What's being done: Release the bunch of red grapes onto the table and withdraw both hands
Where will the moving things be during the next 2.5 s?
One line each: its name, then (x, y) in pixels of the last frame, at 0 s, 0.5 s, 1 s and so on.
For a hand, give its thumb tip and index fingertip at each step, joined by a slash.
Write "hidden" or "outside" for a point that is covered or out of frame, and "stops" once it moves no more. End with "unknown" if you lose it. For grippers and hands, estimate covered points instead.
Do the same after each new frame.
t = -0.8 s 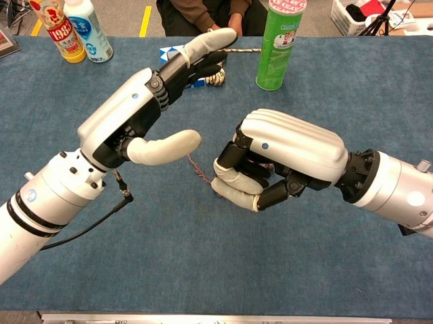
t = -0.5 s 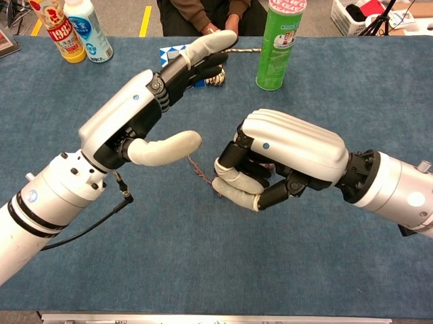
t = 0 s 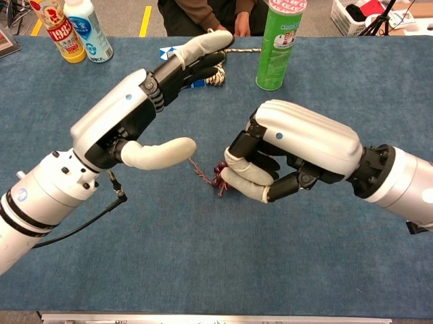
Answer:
left robot hand: (194, 144)/(230, 36) (158, 178)/(179, 61) (99, 169)/(110, 70) (32, 156)/(28, 60) outside outside
right robot hand: (223, 172)/(271, 181) (298, 132)/(346, 144) (394, 91)/(432, 107) outside outside outside

